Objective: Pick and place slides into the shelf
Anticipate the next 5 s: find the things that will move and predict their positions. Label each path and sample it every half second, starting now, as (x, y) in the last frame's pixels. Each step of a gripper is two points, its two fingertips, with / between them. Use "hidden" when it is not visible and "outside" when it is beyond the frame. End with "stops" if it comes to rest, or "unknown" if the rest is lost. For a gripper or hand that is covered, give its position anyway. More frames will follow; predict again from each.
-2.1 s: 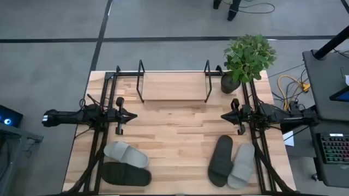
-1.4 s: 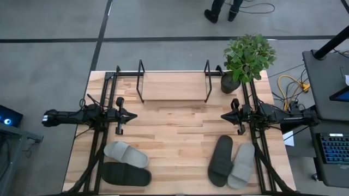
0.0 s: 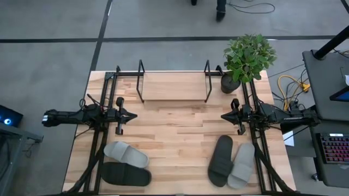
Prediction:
robot's left gripper: (138, 117)/(138, 117) (138, 117)/(138, 117) (138, 117)/(138, 117) (138, 117)/(138, 117) (138, 117)/(138, 117) (138, 117)/(138, 117) (138, 117)/(138, 117) (137, 116)/(137, 116) (129, 110)/(129, 110) (134, 114)/(133, 120) (136, 111)/(135, 121)
robot's right gripper: (221, 117)/(221, 117) (221, 116)/(221, 116) (220, 117)/(220, 117) (220, 118)/(220, 118) (220, 118)/(220, 118) (220, 117)/(220, 117) (220, 116)/(220, 116) (220, 116)/(220, 116) (220, 116)/(220, 116) (229, 124)/(228, 122) (230, 126)/(228, 120)

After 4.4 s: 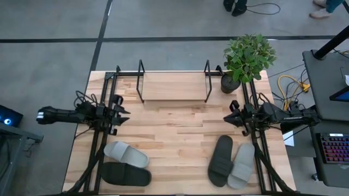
robot's right gripper: (224, 121)/(224, 119) (231, 126)/(229, 120) (217, 131)/(215, 124) (205, 133)/(204, 127) (209, 142)/(209, 136) (219, 154)/(219, 149) (222, 162)/(222, 157) (223, 165)/(223, 160) (224, 159)/(224, 154) (225, 157)/(226, 152) (223, 163)/(223, 156)

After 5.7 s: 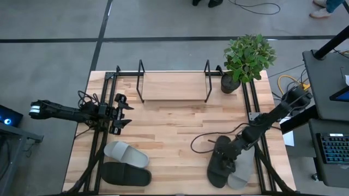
black slide sandal: (220, 162) (220, 162) (214, 156) (201, 143) (192, 129) (191, 119) (191, 116) (191, 111) stops
robot's left gripper: (137, 110)/(135, 121) (137, 110)/(135, 120) (137, 110)/(135, 120) (136, 111)/(135, 121) (145, 112)/(145, 123) (162, 114)/(163, 123) (164, 123)/(165, 128) (164, 118)/(163, 120) (167, 124)/(165, 124) (173, 123)/(170, 122) (175, 119)/(173, 119)
robot's right gripper: (222, 169)/(222, 163) (222, 169)/(222, 166) (218, 169)/(218, 169) (202, 163)/(202, 162) (189, 137)/(189, 137) (187, 129)/(187, 129) (186, 125)/(187, 124) (186, 120)/(186, 119) (186, 114)/(186, 114) stops

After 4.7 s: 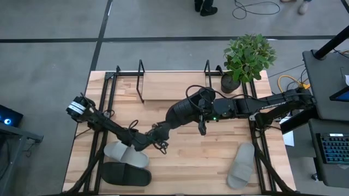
black slide sandal: (190, 109) (190, 109) (190, 108) (187, 103) (181, 89) (185, 87) (175, 80) (154, 76) (152, 78) (155, 81) (154, 82)
robot's left gripper: (175, 121)/(172, 120) (174, 118)/(174, 118) (175, 118)/(174, 118) (173, 114)/(173, 114) (167, 102)/(168, 103) (174, 103)/(175, 103) (158, 94)/(158, 94) (150, 91)/(151, 91) (152, 93)/(153, 94) (153, 96)/(154, 96) (154, 96)/(155, 96)
robot's right gripper: (185, 117)/(185, 116) (185, 117)/(185, 116) (185, 116)/(185, 116) (187, 113)/(188, 109) (200, 105)/(200, 99) (199, 110)/(199, 105) (201, 116)/(201, 110) (196, 121)/(196, 116) stops

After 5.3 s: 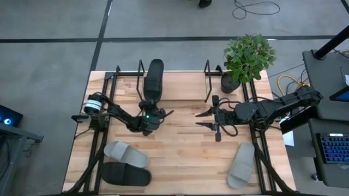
robot's left gripper: (154, 96)/(154, 97) (154, 96)/(155, 97) (152, 95)/(153, 96) (153, 96)/(153, 97) (152, 95)/(153, 96) (153, 95)/(155, 97) (154, 96)/(156, 99) (156, 97)/(159, 101) (153, 99)/(157, 103) (153, 103)/(156, 108) (157, 103)/(160, 109)

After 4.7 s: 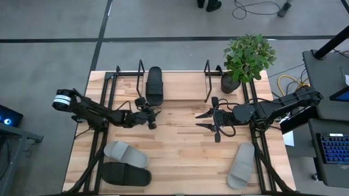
robot's left gripper: (157, 105)/(159, 111) (158, 101)/(161, 106) (168, 93)/(168, 93) (170, 89)/(170, 89) (169, 89)/(169, 89) (164, 88)/(164, 88) (161, 86)/(161, 86) (159, 84)/(159, 84) (166, 87)/(166, 87) (165, 101)/(165, 101) (159, 121)/(159, 121)

